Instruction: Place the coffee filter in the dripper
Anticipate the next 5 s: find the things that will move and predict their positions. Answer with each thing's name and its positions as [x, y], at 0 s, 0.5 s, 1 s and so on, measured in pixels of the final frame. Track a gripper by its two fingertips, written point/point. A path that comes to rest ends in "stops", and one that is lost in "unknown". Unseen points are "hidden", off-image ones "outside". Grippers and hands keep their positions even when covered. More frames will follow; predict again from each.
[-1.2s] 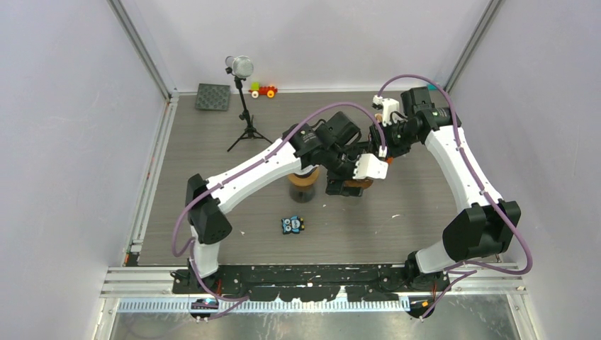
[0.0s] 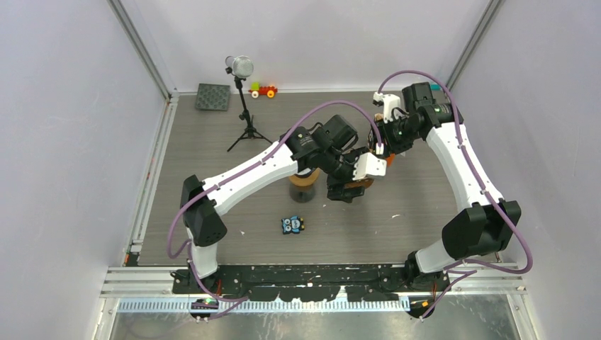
robot's left gripper: [356, 178]/[352, 202] [355, 179]/[352, 201] [356, 179]/[352, 200] [355, 178]/[352, 200] [355, 174]/[351, 201] [356, 171]/[353, 200] [349, 151]/[352, 184] [292, 138]/[310, 165] [231, 132]/[260, 146] [195, 131]/[227, 133] [202, 132]/[233, 136]
robot's right gripper: [374, 157]/[385, 153] [373, 159]/[384, 155] [373, 159]/[384, 155] [373, 160]/[383, 155] [373, 157]/[384, 152] [373, 158]/[383, 153] [373, 153]/[386, 147] [379, 144]/[400, 137] [380, 135]/[405, 131] [387, 123]/[413, 121] [389, 127]/[415, 125]

